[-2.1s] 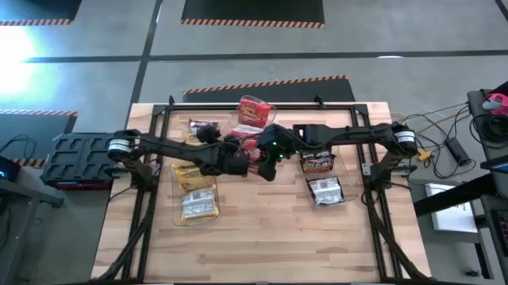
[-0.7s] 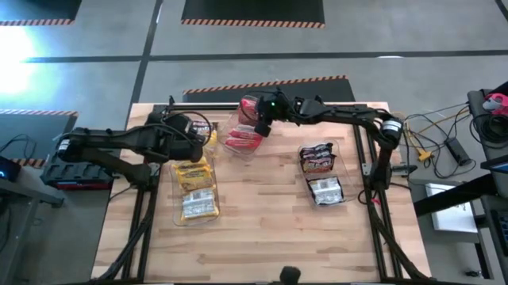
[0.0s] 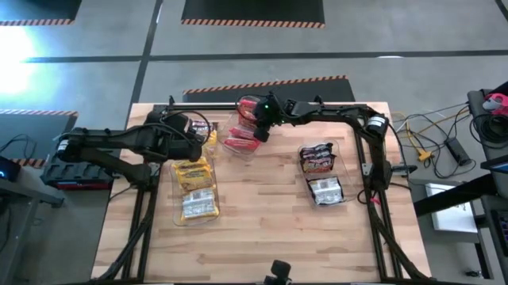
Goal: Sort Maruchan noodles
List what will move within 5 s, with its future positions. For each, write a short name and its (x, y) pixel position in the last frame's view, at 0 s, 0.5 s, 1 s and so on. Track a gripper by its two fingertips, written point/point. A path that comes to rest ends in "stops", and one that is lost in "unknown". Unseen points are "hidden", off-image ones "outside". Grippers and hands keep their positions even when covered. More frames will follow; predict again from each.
yellow ramen packet: (202, 142) (202, 142) (202, 142) (202, 142) (202, 142) (202, 142) (202, 142) (204, 143) (210, 146) (214, 150) (216, 150)
robot's left gripper: (180, 116)/(192, 121) (181, 117)/(192, 122) (180, 117)/(192, 122) (182, 132)/(192, 138) (192, 136)/(200, 140) (183, 137)/(191, 142) (186, 142)/(194, 147) (189, 141)/(196, 144) (201, 144)/(207, 146) (197, 147)/(204, 149) (200, 152)/(206, 153)
robot's right gripper: (255, 123)/(256, 119) (253, 126)/(255, 121) (257, 120)/(261, 113) (261, 146)/(262, 140) (277, 157)/(278, 151) (287, 158)/(289, 152) stops

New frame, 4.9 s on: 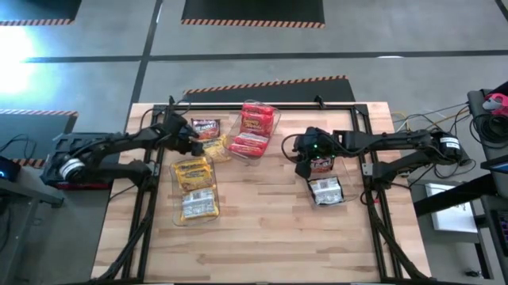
red ramen packet with white label: (249, 145) (256, 146) stops
yellow ramen packet: (214, 150) (222, 153) (223, 152) (225, 152) (226, 152) (225, 148) (223, 141) (222, 146) stops
robot's left gripper: (197, 150)/(203, 152) (210, 152)/(215, 152) (213, 149)/(218, 149) (215, 149)/(216, 149) (216, 147)/(216, 147) (216, 143)/(216, 143) (216, 135)/(216, 135) (215, 139)/(215, 139) stops
robot's right gripper: (290, 158)/(292, 152) (291, 159)/(293, 153) (290, 158)/(292, 152) (290, 158)/(292, 152) (290, 158)/(292, 152) (290, 158)/(292, 152) (290, 158)/(292, 152) (266, 145)/(268, 139) (246, 139)/(247, 132) (235, 133)/(235, 125) (226, 137)/(224, 130)

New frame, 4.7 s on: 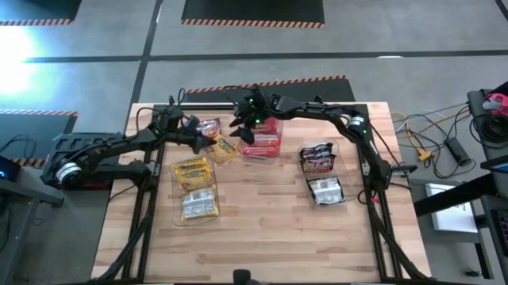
yellow ramen packet: (222, 150) (222, 148) (221, 149) (219, 151) (216, 156) (216, 156) (217, 157) (217, 157) (216, 158) stops
robot's left gripper: (217, 142)/(217, 142) (217, 142)/(217, 142) (218, 141)/(218, 141) (221, 141)/(221, 141) (223, 140)/(223, 140) (219, 144)/(219, 144) (208, 138)/(209, 140) (210, 140)/(212, 146) (211, 143)/(212, 150) (212, 145)/(213, 153) (212, 153)/(211, 160)
robot's right gripper: (230, 134)/(230, 126) (225, 140)/(224, 132) (224, 149)/(222, 143) (222, 153)/(219, 146) (221, 150)/(220, 148) (221, 149)/(221, 149) (222, 151)/(222, 151) (222, 150)/(222, 150) (222, 153)/(222, 153) stops

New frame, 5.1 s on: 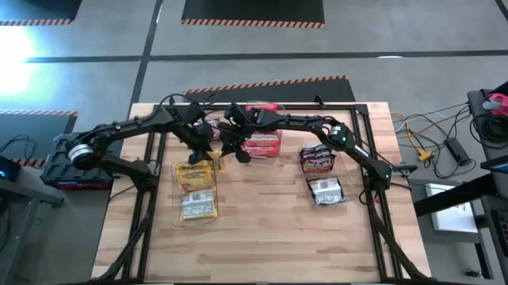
yellow ramen packet: (215, 161) (217, 156) (216, 152) (215, 151) (215, 152) (216, 150) (216, 144) (213, 153) (210, 161) (208, 169) (207, 175)
robot's left gripper: (212, 153)/(211, 160) (214, 149)/(214, 156) (216, 146)/(216, 153) (217, 146)/(218, 152) (217, 149)/(217, 149) (216, 148)/(216, 148) (223, 131)/(223, 131) (218, 111)/(219, 111) (206, 140)/(206, 140) (203, 166)/(203, 166) (197, 176)/(197, 176)
robot's right gripper: (220, 155)/(220, 155) (217, 149)/(217, 149) (217, 147)/(217, 147) (218, 147)/(218, 147) (223, 151)/(222, 149) (231, 141)/(229, 135) (248, 135)/(248, 129) (255, 137)/(254, 132) (256, 144)/(256, 138) (263, 158)/(261, 151) (268, 163)/(266, 157)

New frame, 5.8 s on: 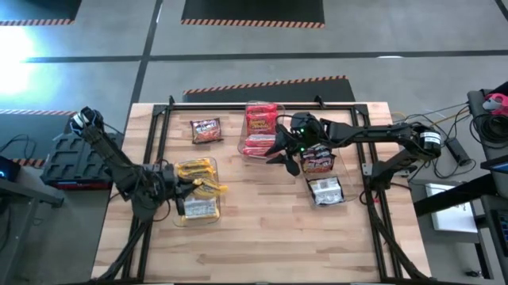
dark brown noodle packet: (206, 131) (206, 131) (206, 131) (206, 131) (206, 131) (206, 131) (206, 131) (206, 131) (206, 131) (209, 133) (220, 132)
robot's left gripper: (201, 183)/(201, 183) (200, 180)/(200, 180) (200, 180)/(201, 181) (200, 182)/(202, 184) (196, 179)/(201, 187) (187, 157)/(195, 164) (196, 134)/(204, 140) (187, 122)/(196, 126) (192, 126)/(201, 130) (194, 134)/(202, 137) (208, 135)/(215, 138)
robot's right gripper: (266, 162)/(265, 155) (266, 162)/(265, 155) (266, 162)/(265, 155) (266, 162)/(265, 155) (266, 162)/(265, 155) (266, 162)/(265, 155) (266, 162)/(265, 155) (266, 162)/(265, 155) (266, 162)/(265, 155) (260, 155)/(259, 148) (259, 154)/(258, 147)

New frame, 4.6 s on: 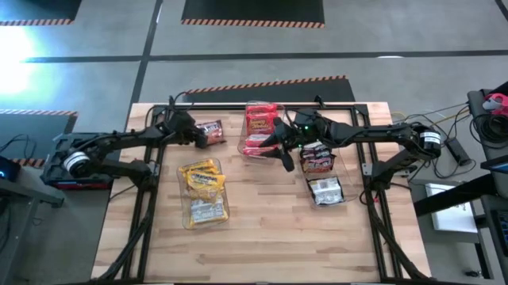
clear tray of red noodle packets: (262, 132) (262, 132) (262, 132) (265, 133) (267, 133) (267, 133) (271, 135) (277, 137) stops
red ramen packet with logo: (261, 120) (261, 120) (261, 120) (264, 122) (266, 122) (266, 122) (271, 124) (277, 126) stops
red ramen packet with white label: (260, 146) (260, 146) (260, 146) (265, 146) (267, 146) (267, 146) (271, 148) (277, 151) stops
dark brown noodle packet: (210, 133) (222, 132) (228, 132) (232, 134) (233, 135) (233, 135) (234, 135) stops
robot's left gripper: (196, 135)/(204, 138) (212, 135)/(218, 137) (218, 132)/(224, 134) (224, 135)/(228, 137) (220, 130)/(225, 131) (216, 132)/(222, 133) (220, 128)/(226, 129) stops
robot's right gripper: (260, 154)/(258, 147) (259, 154)/(257, 147) (264, 118)/(267, 112) (253, 116)/(256, 110) (241, 119)/(242, 113) (240, 128)/(240, 122) (242, 130)/(242, 126) (249, 131)/(248, 128) (249, 138)/(248, 135) (241, 136)/(240, 133) (242, 140)/(242, 138)

